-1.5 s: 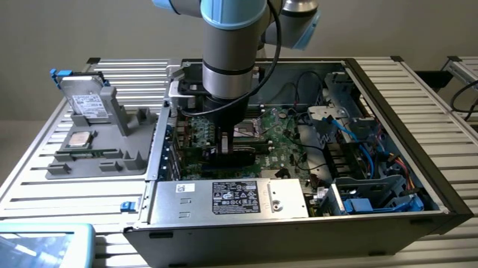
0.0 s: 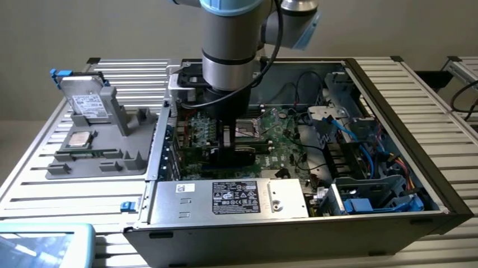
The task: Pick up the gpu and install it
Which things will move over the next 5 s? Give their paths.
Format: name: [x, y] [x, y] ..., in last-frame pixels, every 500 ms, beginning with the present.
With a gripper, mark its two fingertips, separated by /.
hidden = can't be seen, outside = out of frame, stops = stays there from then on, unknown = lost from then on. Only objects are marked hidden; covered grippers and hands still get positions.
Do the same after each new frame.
gripper: [223, 147]/[223, 159] [223, 139]/[223, 152] [223, 133]/[223, 146] [223, 133]/[223, 146] [223, 133]/[223, 146] [223, 134]/[223, 145] [222, 139]/[223, 141] [219, 140]/[219, 141] [216, 142]/[216, 142] stops

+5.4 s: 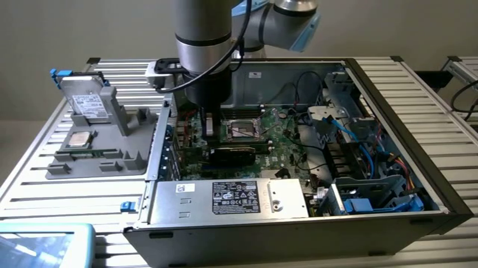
gripper: [213, 143]/[213, 143] [212, 143]/[212, 144] [212, 144]/[212, 144] [212, 145]/[212, 146] [212, 146]/[212, 147] [212, 141]/[212, 141] [218, 138]/[218, 139] [227, 140]/[227, 140] [226, 143]/[226, 144] stops

